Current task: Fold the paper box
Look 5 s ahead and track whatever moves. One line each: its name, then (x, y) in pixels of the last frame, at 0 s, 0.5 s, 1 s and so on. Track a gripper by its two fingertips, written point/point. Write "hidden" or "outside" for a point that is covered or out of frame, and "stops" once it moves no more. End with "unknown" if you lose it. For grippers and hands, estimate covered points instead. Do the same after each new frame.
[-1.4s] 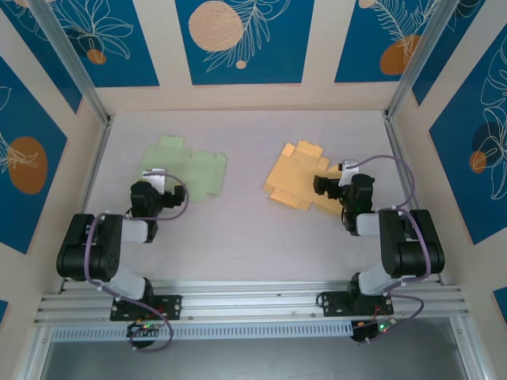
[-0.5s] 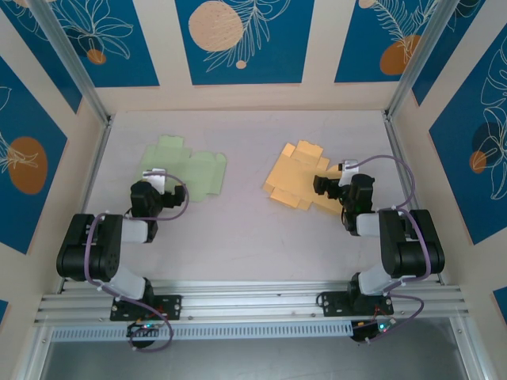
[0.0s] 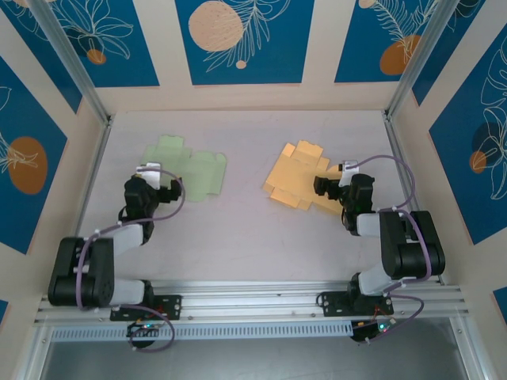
orange paper box: (308, 181) (308, 181) (308, 181) (308, 181) (308, 181) (311, 183) (292, 170) (273, 174) (274, 182) (276, 180) (266, 169)
robot's left gripper: (148, 174)/(176, 177) (148, 169)/(174, 163) (225, 174)/(250, 171) (258, 190)/(282, 184) (264, 205)/(284, 197) (276, 206)/(280, 205) (254, 177)/(254, 177) (230, 169)/(230, 169) (229, 171)/(229, 171) (231, 168)/(232, 168) (222, 158)/(232, 167)
robot's right gripper: (320, 176)/(345, 175) (332, 164)/(360, 166) (341, 166)/(369, 173) (341, 172)/(369, 180) (342, 170)/(370, 179) (342, 170)/(370, 179) (330, 165)/(356, 171) (311, 151)/(333, 151) (302, 156)/(317, 155) (305, 148)/(310, 147) (302, 150)/(303, 149)

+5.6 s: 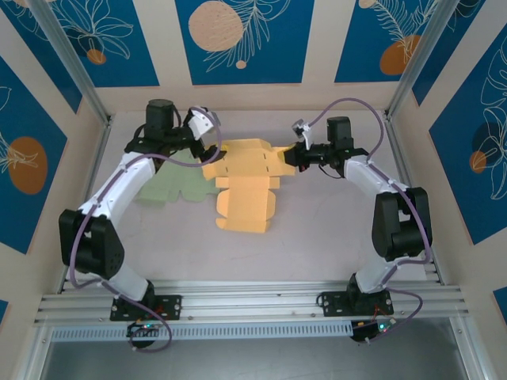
orange paper box: (248, 180) (246, 183) (246, 183) (260, 190) (266, 189) (265, 187) stops
robot's left gripper: (214, 119)/(228, 146) (234, 136)/(236, 157) (237, 151)/(237, 154) (256, 164)/(256, 165) (263, 156)/(263, 157) (262, 156)/(262, 157) (262, 155)/(262, 156) (262, 160)/(262, 161) (262, 159)/(262, 160) (261, 159)/(261, 160) (263, 156)/(263, 156)
robot's right gripper: (279, 154)/(280, 153) (277, 156)/(277, 155) (277, 155)/(278, 155) (293, 161)/(301, 158) (303, 152)/(313, 155) (286, 149)/(296, 155) (275, 155)/(285, 162) (281, 157)/(289, 164) (296, 178)/(305, 185) (291, 179)/(298, 185) (291, 168)/(292, 168)

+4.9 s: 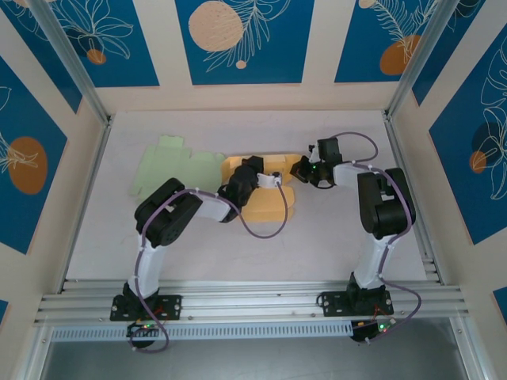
orange paper box: (264, 185) (271, 178) (273, 179) (275, 180) (274, 180) (269, 184) (266, 185) (263, 186) (260, 187) (263, 187) (269, 185)
robot's left gripper: (262, 158)/(262, 158) (272, 151)/(272, 152) (273, 155)/(273, 155) (273, 155)/(273, 155) (272, 155)/(272, 156) (267, 157)/(267, 157) (266, 157)/(266, 157) (264, 158)/(264, 159) (261, 158)/(260, 158) (261, 158)/(261, 159) (262, 153)/(263, 167)
robot's right gripper: (291, 172)/(291, 172) (299, 161)/(299, 161) (301, 168)/(307, 171) (327, 146)/(332, 151) (307, 156)/(311, 160) (301, 165)/(305, 169) (293, 173)/(299, 177) (287, 171)/(294, 174) (279, 170)/(288, 172) (277, 170)/(285, 171) (283, 169)/(285, 169)

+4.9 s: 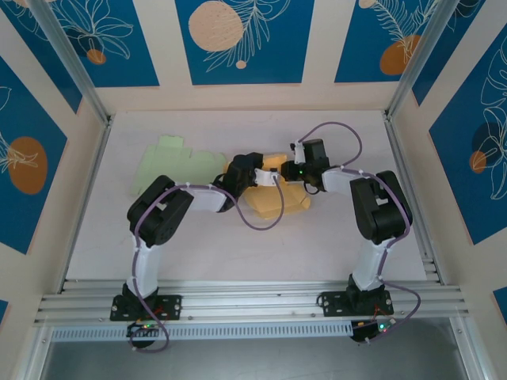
orange paper box: (269, 185) (270, 186) (270, 188) (268, 187) (266, 186) (263, 187) (265, 188) (265, 184) (264, 182) (261, 182) (258, 184)
robot's left gripper: (263, 157)/(263, 164) (237, 124)/(259, 147) (206, 156)/(234, 160) (213, 163)/(239, 163) (214, 166)/(239, 163) (198, 197)/(219, 188) (231, 189)/(250, 182) (235, 183)/(251, 177) (231, 178)/(248, 171) (231, 179)/(243, 172) (234, 179)/(245, 174)

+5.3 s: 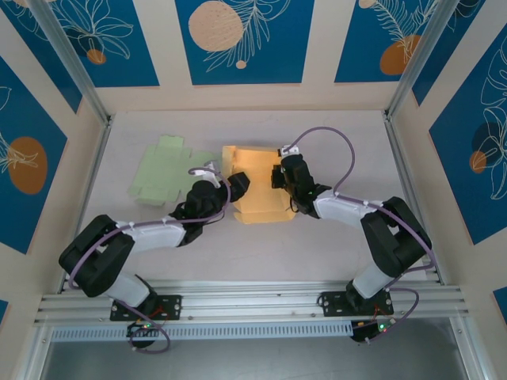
orange paper box: (258, 184) (260, 193) (262, 198) (264, 201) (269, 203) (269, 204) (266, 205) (264, 205) (260, 203) (258, 207) (255, 202)
robot's left gripper: (235, 179)/(247, 174) (211, 182)/(225, 183) (173, 184)/(191, 182) (194, 190)/(209, 186) (218, 184)/(232, 183) (229, 187)/(241, 188) (240, 185)/(251, 188) (238, 185)/(243, 187) (236, 184)/(238, 184) (232, 196)/(233, 197) (231, 192)/(234, 193)
robot's right gripper: (278, 166)/(279, 166) (279, 173)/(280, 173) (280, 176)/(282, 176) (281, 180)/(282, 180) (282, 183)/(284, 182) (282, 185)/(284, 185) (284, 185)/(285, 185) (284, 186)/(285, 186) (282, 186)/(283, 186) (277, 195)/(280, 195) (276, 196)/(280, 196)

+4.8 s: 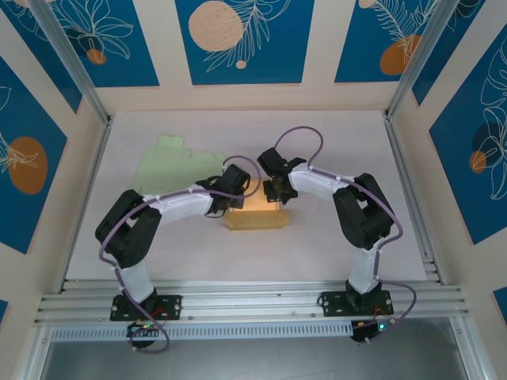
orange paper box: (255, 206) (254, 197) (254, 193) (252, 195) (258, 200) (261, 204) (262, 206) (263, 207) (262, 207) (260, 209) (257, 211)
robot's left gripper: (231, 194)/(233, 195) (231, 191)/(234, 192) (232, 191)/(234, 192) (232, 191)/(234, 192) (222, 194)/(237, 197) (218, 197)/(235, 200) (224, 202)/(240, 204) (229, 197)/(245, 198) (230, 208)/(240, 210) (232, 205)/(234, 205) (232, 203)/(235, 203)
robot's right gripper: (276, 196)/(280, 195) (277, 198)/(282, 197) (278, 197)/(283, 196) (276, 198)/(282, 197) (279, 203)/(285, 202) (281, 205)/(286, 203) (281, 206)/(287, 204) (280, 206)/(286, 205) (279, 206)/(285, 204) (276, 208)/(280, 207) (277, 205)/(279, 205)

